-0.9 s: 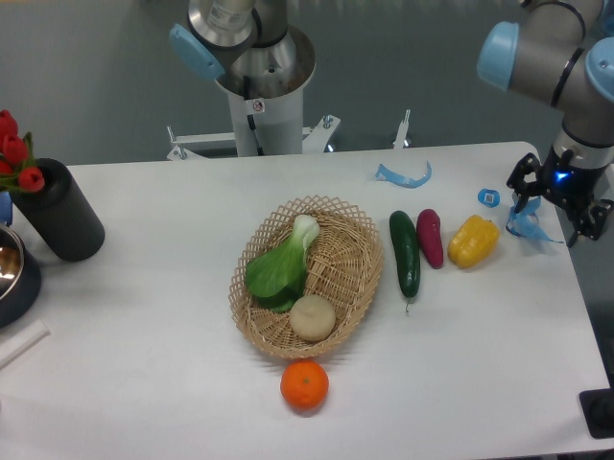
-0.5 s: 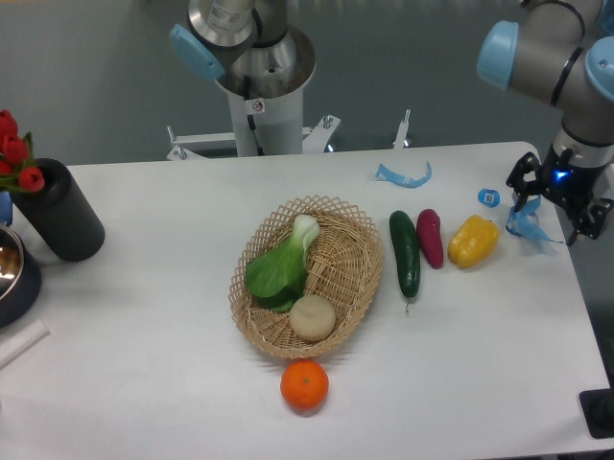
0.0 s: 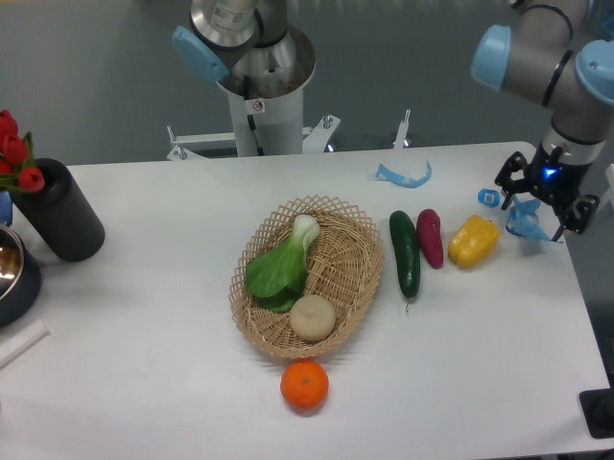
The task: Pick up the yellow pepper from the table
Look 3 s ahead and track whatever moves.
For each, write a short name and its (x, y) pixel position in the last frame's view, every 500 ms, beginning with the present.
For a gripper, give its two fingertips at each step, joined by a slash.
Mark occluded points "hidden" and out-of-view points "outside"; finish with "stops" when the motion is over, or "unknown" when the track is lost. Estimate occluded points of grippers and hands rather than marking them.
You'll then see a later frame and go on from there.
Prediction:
yellow bell pepper: (474, 241) (474, 241) (474, 241) (474, 241) (474, 241) (499, 233) (521, 236)
gripper: (556, 235)/(508, 207) (529, 230)/(484, 205) (522, 232)/(478, 206) (506, 243)/(465, 217) (494, 244)/(465, 225) (500, 230)/(498, 229) (534, 229)/(531, 227)

